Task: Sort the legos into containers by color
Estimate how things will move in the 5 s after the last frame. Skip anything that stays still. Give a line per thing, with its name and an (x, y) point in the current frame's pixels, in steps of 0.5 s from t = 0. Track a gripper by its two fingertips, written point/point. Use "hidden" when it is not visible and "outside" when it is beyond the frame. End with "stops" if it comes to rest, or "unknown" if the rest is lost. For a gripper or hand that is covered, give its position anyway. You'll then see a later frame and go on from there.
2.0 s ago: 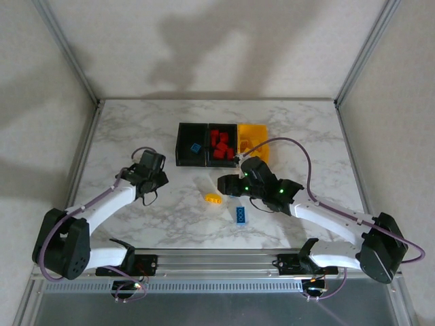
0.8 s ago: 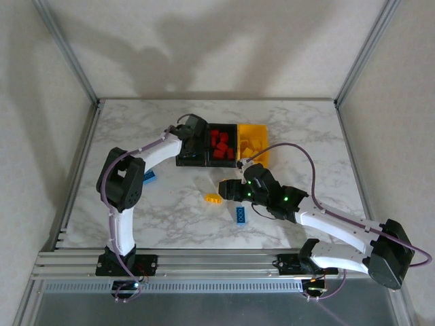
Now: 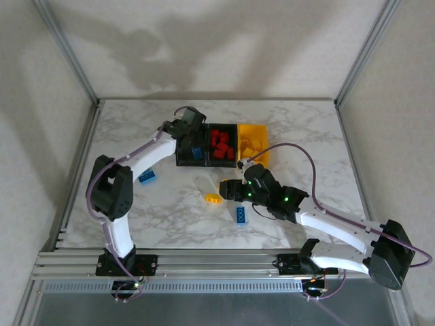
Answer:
robot's left gripper: (187, 142)/(197, 140) (175, 151)/(188, 148) (143, 172)/(162, 164) (133, 183)/(154, 172) (137, 185)/(155, 176) (142, 180)/(153, 175) (148, 170)/(161, 164) (178, 150)/(191, 146) (191, 141)/(203, 138) (189, 138)/(202, 135) (188, 139)/(202, 135)
robot's right gripper: (221, 186)/(233, 185) (225, 186)/(240, 185) (218, 191)/(233, 189) (204, 194)/(220, 191) (205, 194)/(220, 190) (205, 194)/(220, 190) (208, 190)/(223, 188) (211, 187)/(226, 185) (215, 187)/(231, 185) (220, 186)/(235, 185) (220, 187)/(236, 185)

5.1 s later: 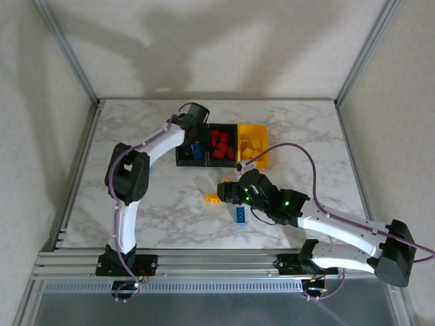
robot's left gripper: (187, 140)/(202, 136) (184, 139)/(201, 135) (163, 141)/(179, 135) (139, 169)/(155, 161) (139, 173)/(151, 166) (143, 171)/(148, 169) (145, 161)/(151, 158) (173, 146)/(179, 144) (181, 150)/(187, 148) (184, 151)/(189, 149) (183, 151)/(193, 149)
robot's right gripper: (220, 187)/(236, 185) (220, 187)/(236, 185) (213, 188)/(228, 185) (192, 183)/(207, 177) (192, 183)/(207, 177) (193, 183)/(207, 177) (197, 182)/(211, 177) (202, 182)/(217, 178) (206, 183)/(220, 179) stops

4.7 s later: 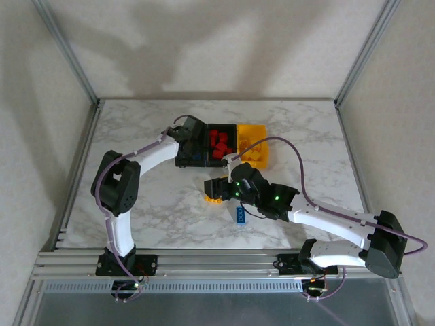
long blue lego brick: (241, 216) (241, 216) (241, 216) (241, 216) hidden hidden (241, 216) hidden hidden hidden (191, 137)
robot's left gripper: (184, 150)/(192, 149) (183, 148)/(193, 146) (180, 155)/(193, 152) (181, 179)/(194, 177) (203, 200)/(216, 200) (234, 213)/(250, 216) (239, 214)/(247, 215) (234, 202)/(239, 203) (208, 169)/(214, 169) (186, 142)/(191, 141) (189, 136)/(194, 135)
robot's right gripper: (206, 183)/(220, 179) (208, 183)/(223, 179) (227, 178)/(244, 179) (234, 189)/(251, 192) (255, 193)/(271, 201) (283, 187)/(297, 201) (284, 190)/(298, 204) (275, 184)/(288, 195) (254, 181)/(266, 187) (236, 177)/(248, 182) (230, 173)/(243, 177)

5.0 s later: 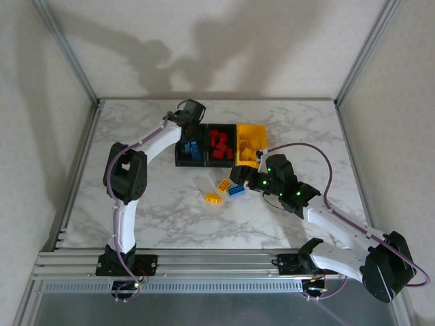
long yellow lego brick: (213, 198) (213, 198) (213, 198) (213, 198) (213, 198) (213, 198) hidden hidden hidden (247, 138) (246, 139)
robot's left gripper: (189, 136)/(194, 135) (186, 136)/(198, 135) (183, 135)/(197, 132) (162, 182)/(178, 176) (161, 191)/(176, 185) (161, 194)/(176, 188) (165, 193)/(179, 186) (177, 191)/(190, 185) (187, 188)/(200, 183) stops
robot's right gripper: (230, 173)/(243, 177) (231, 171)/(244, 175) (231, 174)/(245, 178) (213, 190)/(232, 194) (204, 196)/(223, 200) (204, 196)/(219, 200) (204, 191)/(219, 194) (233, 159)/(246, 164) (248, 135)/(260, 142) (245, 130)/(256, 137) (243, 130)/(255, 139)

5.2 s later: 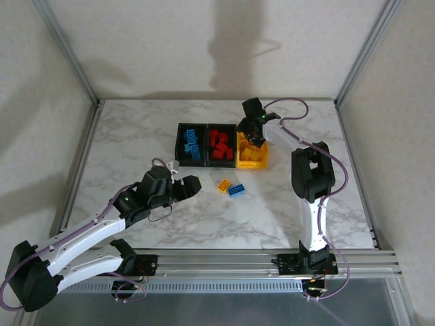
short yellow lego brick: (224, 185) (224, 185) (224, 185) (224, 185) hidden (224, 185) (224, 185) (223, 186) (219, 189) (216, 195) (215, 200)
robot's left gripper: (186, 188)/(199, 182) (185, 188)/(198, 183) (187, 191)/(200, 186) (194, 193)/(208, 190) (210, 189)/(228, 186) (206, 191)/(223, 187) (185, 197)/(200, 191) (180, 199)/(195, 193) stops
robot's right gripper: (243, 131)/(255, 140) (242, 129)/(255, 139) (241, 132)/(255, 142) (246, 173)/(263, 177) (252, 179)/(268, 184) (252, 182)/(268, 187) (223, 176)/(238, 177) (217, 180)/(233, 181) (210, 188)/(226, 187) (209, 188)/(221, 187) (205, 189)/(220, 187)

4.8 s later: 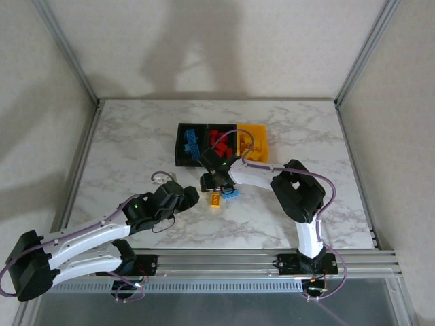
short yellow lego brick: (215, 200) (215, 200) (215, 200) (217, 193) hidden (249, 145) stops
long blue lego brick: (229, 194) (231, 199) stops
robot's left gripper: (179, 199)/(194, 193) (179, 199)/(194, 193) (180, 200)/(195, 193) (181, 198)/(195, 191) (198, 183)/(213, 178) (202, 181)/(218, 176) (203, 182)/(219, 177) (214, 192)/(232, 189) (224, 188)/(241, 195) (228, 194)/(241, 203) (230, 197)/(235, 201)
robot's right gripper: (206, 187)/(220, 186) (205, 197)/(220, 195) (208, 200)/(217, 199) (213, 190)/(219, 190) (245, 146)/(251, 147) (248, 141)/(256, 143) (246, 134)/(258, 137) (262, 160)/(279, 165) (266, 200)/(280, 209) (268, 204)/(281, 213) (267, 204)/(280, 213)

